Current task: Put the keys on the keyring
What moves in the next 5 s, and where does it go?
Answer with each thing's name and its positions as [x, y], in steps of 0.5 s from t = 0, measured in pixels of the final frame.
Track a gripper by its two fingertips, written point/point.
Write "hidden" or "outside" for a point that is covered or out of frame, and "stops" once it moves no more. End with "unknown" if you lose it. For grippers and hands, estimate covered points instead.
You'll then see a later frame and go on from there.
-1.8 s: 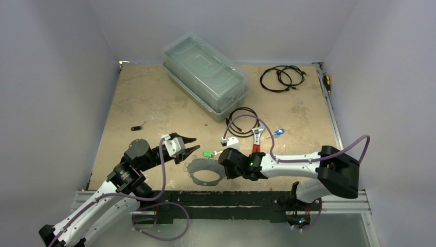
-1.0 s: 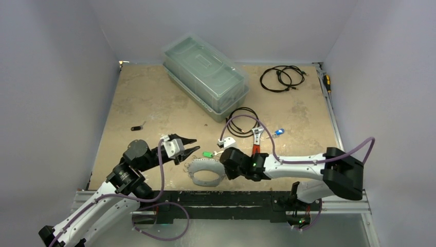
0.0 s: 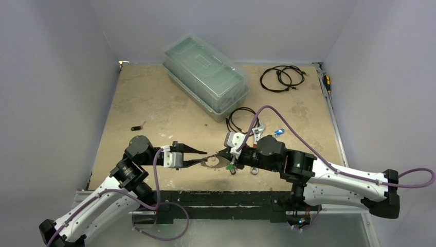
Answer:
large metal keyring plate: [215, 161] [222, 168] [215, 172] [207, 174] [208, 172] [206, 169] [201, 166] [199, 165] [198, 166] [200, 169] [200, 169]
green-tagged key: [230, 166] [233, 168] hidden [215, 165] hidden hidden [209, 158] [207, 157] [205, 156] [203, 163] [203, 164]
robot's left gripper: [208, 154]/[208, 160] [206, 154]/[206, 160] [208, 156]/[208, 162] [209, 157]/[209, 162] [209, 158]/[209, 161] [208, 158]/[208, 159] [204, 154]/[204, 155] [199, 152]/[199, 153] [197, 152]/[197, 153] [195, 153]/[195, 154] [194, 155]/[195, 156]
robot's right gripper: [218, 153]/[218, 153] [215, 158]/[215, 158] [212, 160]/[212, 160] [209, 160]/[209, 160] [209, 159]/[209, 159] [207, 158]/[207, 158] [208, 151]/[210, 139] [212, 158]/[213, 149] [206, 157]/[206, 151] [201, 157]/[202, 152] [200, 157]/[200, 152]

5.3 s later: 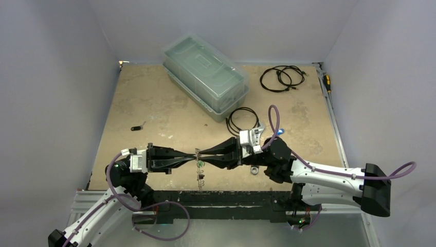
large metal keyring plate: [199, 170] [199, 169] [199, 169] [197, 167] [199, 165] [208, 166] [215, 169] [217, 171] [214, 172] [212, 169] [208, 169]
green-tagged key: [202, 164] [202, 165] [202, 164] [200, 161] [202, 158] [212, 158] [217, 162] [217, 165] [216, 163] [215, 163] [211, 163]
robot's left gripper: [195, 155]/[195, 156] [195, 154]/[195, 156] [195, 154]/[195, 155] [194, 153]/[194, 155] [190, 140]/[194, 159] [191, 138]/[195, 151] [205, 145]/[206, 156] [210, 151]/[210, 159] [212, 153]/[211, 159] [212, 155]/[212, 156] [206, 152]/[206, 153]
robot's right gripper: [199, 158]/[199, 153] [198, 160]/[198, 155] [198, 159]/[198, 155] [196, 155]/[196, 155] [197, 148]/[197, 148] [208, 149]/[208, 149] [215, 154]/[215, 154] [215, 156]/[215, 156] [214, 156]/[214, 156] [213, 155]/[214, 153] [216, 154]/[220, 140]

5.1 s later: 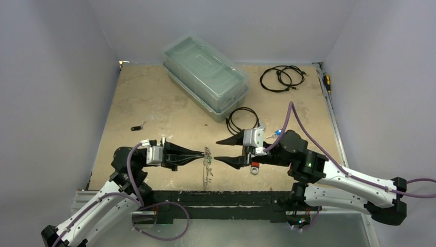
green-tagged key: [209, 162] [203, 166] [202, 167] [201, 168] [200, 168] [201, 168] [201, 168] [200, 168] [200, 168] [202, 166] [207, 160]
robot's left gripper: [204, 153]/[204, 154] [199, 157]/[199, 158] [198, 158]/[198, 160] [198, 159]/[198, 160] [198, 159]/[197, 160] [198, 159]/[197, 160] [198, 159]/[198, 160] [198, 159]/[198, 160] [197, 158]/[197, 160] [196, 145]/[197, 172] [183, 134]/[192, 158]
robot's right gripper: [214, 157]/[216, 143] [207, 163]/[206, 156] [203, 162]/[202, 157] [205, 161]/[204, 155] [204, 159]/[204, 152] [201, 159]/[201, 152] [200, 162]/[200, 156] [199, 162]/[198, 158] [198, 160]/[198, 159] [199, 156]/[199, 156] [203, 151]/[203, 151]

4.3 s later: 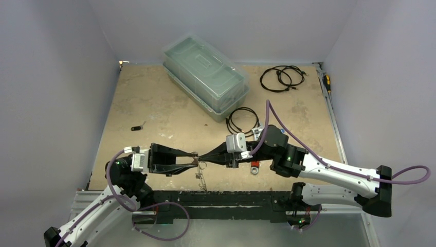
large metal keyring plate: [201, 172] [205, 166] [208, 161] [212, 157] [216, 163] [221, 169] [225, 161] [242, 143] [255, 134] [260, 133] [267, 134]
green-tagged key: [200, 168] [205, 162] [211, 157] [216, 153] [219, 158] [222, 163] [233, 160] [252, 146] [262, 136] [265, 133] [269, 134]
robot's left gripper: [197, 154]/[197, 163] [188, 138]/[194, 163] [177, 128]/[189, 149] [175, 126]/[189, 146] [180, 124]/[193, 144] [186, 128]/[197, 149] [188, 121]/[200, 137] [206, 125]/[215, 130] [240, 124]/[248, 132] [265, 126]/[268, 135] [275, 131]/[277, 140]
robot's right gripper: [198, 158]/[198, 158] [202, 151]/[202, 151] [210, 151]/[210, 151] [215, 147]/[215, 147] [226, 152]/[226, 152] [228, 165]/[228, 165] [229, 147]/[229, 147] [250, 125]/[250, 125] [263, 122]/[263, 122] [278, 117]/[278, 117] [280, 118]/[280, 118]

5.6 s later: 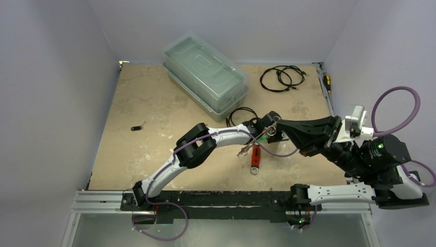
large metal keyring plate: [256, 140] [267, 145] [264, 141] [260, 137] [258, 143] [260, 142] [251, 139] [258, 140] [257, 139] [253, 141] [255, 145]
green-tagged key: [262, 139] [280, 147] [272, 142] [265, 138] [275, 146] [280, 145] [260, 141] [275, 144] [272, 147] [264, 142] [253, 142]
robot's left gripper: [279, 132]/[280, 137] [277, 132]/[277, 133] [273, 141]/[273, 142] [276, 140]/[276, 140] [272, 135]/[273, 142] [269, 142]/[267, 151] [272, 142]/[270, 147] [272, 142]/[272, 144] [272, 145]/[271, 146] [269, 152]/[269, 152] [267, 147]/[267, 147]
robot's right gripper: [277, 120]/[277, 120] [276, 120]/[276, 120] [272, 120]/[272, 120] [272, 120]/[272, 120] [268, 120]/[268, 120] stops

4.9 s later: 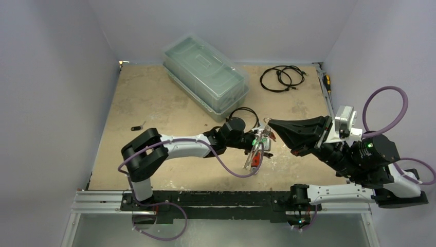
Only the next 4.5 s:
large metal keyring plate: [257, 146] [243, 139] [251, 138] [258, 136] [250, 143] [238, 152] [226, 161] [220, 171] [220, 176] [224, 175]
green-tagged key: [256, 143] [232, 137] [248, 135] [264, 133] [257, 140] [244, 149] [230, 159] [222, 167] [222, 171] [226, 174]
blue-tagged key: hidden hidden hidden hidden hidden hidden [202, 147] [206, 152] [209, 158] [212, 162]
robot's left gripper: [268, 147]/[268, 148] [254, 141]/[254, 142] [242, 151]/[242, 152] [235, 154]/[235, 155] [227, 149]/[227, 150] [211, 139]/[211, 140] [202, 141]/[202, 142] [205, 150]/[205, 151] [211, 158]/[211, 159] [212, 160]/[212, 161]
robot's right gripper: [268, 120]/[268, 120] [263, 119]/[263, 119] [255, 116]/[255, 116] [268, 111]/[268, 111] [263, 121]/[263, 121] [248, 130]/[248, 130] [224, 148]/[224, 148] [222, 159]/[222, 159] [222, 166]/[222, 166] [225, 167]/[225, 167]

